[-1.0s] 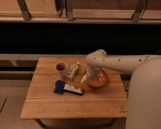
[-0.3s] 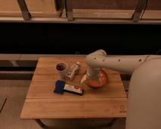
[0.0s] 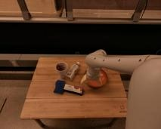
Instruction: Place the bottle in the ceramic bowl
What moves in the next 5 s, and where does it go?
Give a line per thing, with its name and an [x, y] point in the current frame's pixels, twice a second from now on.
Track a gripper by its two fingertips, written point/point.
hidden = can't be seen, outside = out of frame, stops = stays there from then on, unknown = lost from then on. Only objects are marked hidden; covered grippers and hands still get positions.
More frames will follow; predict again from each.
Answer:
robot's right gripper: [83, 84]/[99, 85] [83, 84]/[99, 84] [83, 84]/[99, 84] [80, 75]/[95, 73] [76, 71]/[91, 67] [77, 72]/[92, 68] [85, 70]/[100, 70] [83, 69]/[98, 68] [77, 68]/[90, 65] [70, 66]/[83, 61] [69, 68]/[82, 64]

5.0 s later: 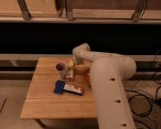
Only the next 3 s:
small white labeled bottle: [71, 71] [78, 69] [79, 69] [88, 62] [95, 64] [101, 67] [107, 70]
orange ceramic bowl: [96, 78] [96, 78] [97, 78] [102, 79] stops
robot's right gripper: [69, 68]/[82, 64] [69, 71]/[80, 69] [75, 69]/[80, 68] [87, 63]/[88, 63] [99, 64]/[100, 64] [107, 71]/[112, 71] [102, 70]/[116, 70]

